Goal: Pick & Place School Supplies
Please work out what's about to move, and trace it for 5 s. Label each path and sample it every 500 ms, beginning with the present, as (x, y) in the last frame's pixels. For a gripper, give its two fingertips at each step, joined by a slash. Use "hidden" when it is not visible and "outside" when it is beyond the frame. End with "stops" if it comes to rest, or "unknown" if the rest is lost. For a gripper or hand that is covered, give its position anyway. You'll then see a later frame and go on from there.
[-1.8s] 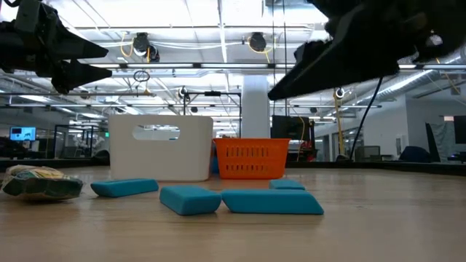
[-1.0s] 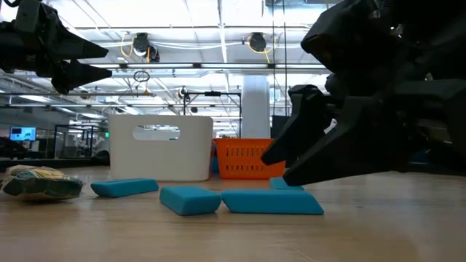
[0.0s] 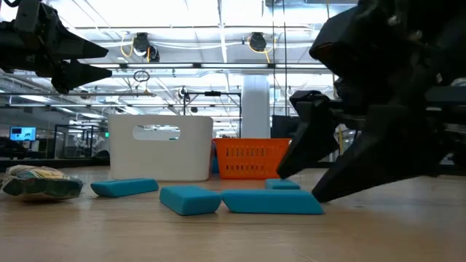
teal eraser: (282, 186) (274, 185) (266, 185) stops
robot's left gripper: (113, 72)/(109, 52) (113, 72)/(109, 52) (113, 72)/(109, 52) (113, 67)/(108, 43) (85, 77)/(62, 40) outside outside outside outside outside outside
robot's right gripper: (314, 190)/(281, 172) (268, 169)/(256, 150) (281, 56)/(273, 66) (305, 29)/(301, 45) (309, 27)/(305, 39) (306, 34)/(304, 44) (305, 28)/(303, 37) stops

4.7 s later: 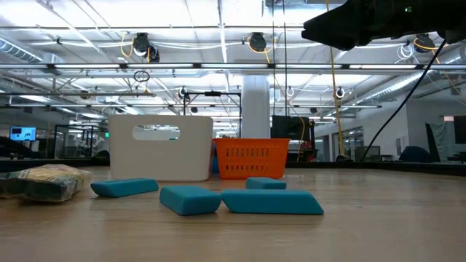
yellow colored pencil box: hidden hidden (112, 84) (146, 103) (165, 125) hidden hidden hidden hidden hidden hidden
robot's left gripper: outside (19, 82)/(12, 74) (123, 89)/(125, 85) (162, 103)/(167, 100) (167, 130)/(172, 130) (169, 145)/(175, 147) (165, 141)/(175, 143) (149, 92)/(153, 80) outside outside outside
robot's right gripper: (304, 25)/(302, 34) (304, 25)/(302, 34) (304, 25)/(302, 34) (304, 25)/(302, 34) (304, 26)/(302, 35) (304, 26)/(302, 35) (304, 26)/(302, 35) (304, 29)/(302, 37) (304, 26)/(302, 35) (304, 3)/(303, 11) (301, 6)/(302, 13)

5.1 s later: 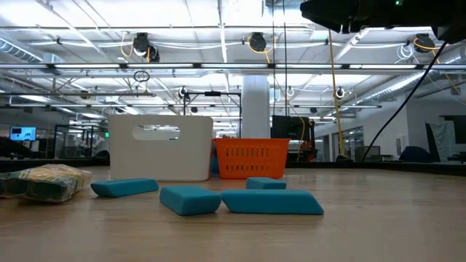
yellow and green plastic packet: (47, 183) (47, 183) (47, 183) (47, 183) (52, 183) (67, 183) stops
yellow colored pencil box: hidden hidden hidden hidden hidden hidden (46, 78) (113, 80) (167, 87) (174, 108) hidden
robot's left gripper: outside outside outside outside outside outside (18, 96)/(15, 85) (115, 109)/(116, 104) (158, 98)/(160, 94) (166, 117)/(171, 116) (172, 130)/(179, 127)
robot's right gripper: (301, 6)/(302, 13) (301, 7)/(302, 15) (301, 8)/(302, 15) (301, 10)/(302, 17) (301, 10)/(302, 17) (301, 10)/(302, 17) (301, 10)/(301, 18) (301, 15)/(301, 23) (301, 22)/(301, 30) (301, 21)/(301, 30) (301, 25)/(301, 34)

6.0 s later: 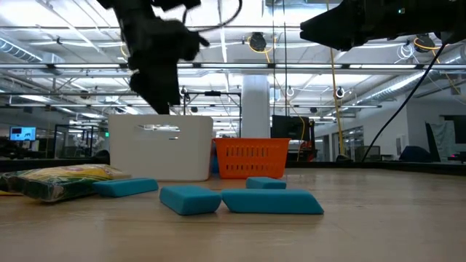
yellow and green plastic packet: (67, 183) (67, 183) (67, 183) (67, 183) (67, 183) (67, 183) (71, 182) (78, 181) (84, 180) (94, 153) (120, 89)
robot's left gripper: (171, 118)/(179, 106) (138, 70)/(138, 55) (60, 141)/(45, 125) (92, 147)/(94, 119) (88, 189)/(105, 162) (88, 187)/(101, 152) (95, 180)/(102, 163) (109, 171)/(110, 168) (114, 166)/(114, 165) (122, 147)/(122, 147) (141, 76)/(141, 76)

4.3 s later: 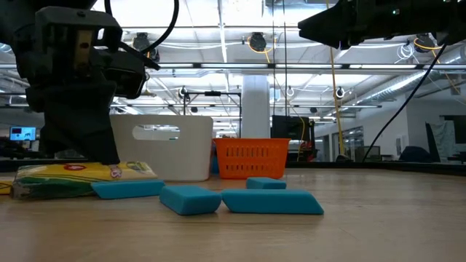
yellow and green plastic packet: (84, 180) (110, 112) (132, 60) (154, 51) (175, 79) (181, 108) hidden hidden hidden hidden hidden
robot's left gripper: (115, 164)/(115, 164) (135, 101)/(135, 101) (149, 51)/(149, 51) (167, 43)/(167, 43) (179, 71)/(179, 70) (183, 99)/(183, 99) (193, 117)/(193, 117) (199, 114)/(200, 113) (192, 122)/(192, 121) (195, 120)/(197, 119) (182, 62)/(185, 52)

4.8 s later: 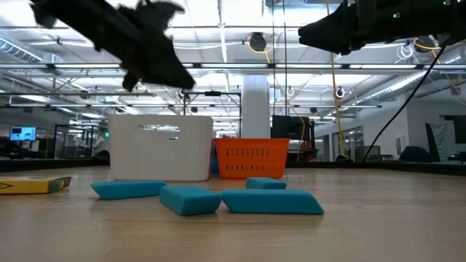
yellow colored pencil box: (29, 185) (29, 185) (29, 185) (30, 184) (33, 182) (36, 178) (40, 175) (43, 171) (45, 173) (48, 177) (50, 182)
robot's left gripper: (195, 85)/(197, 83) (115, 75)/(92, 39) outside outside outside outside outside outside (2, 179)/outside (43, 173)/(18, 186) (81, 170)/(60, 180)

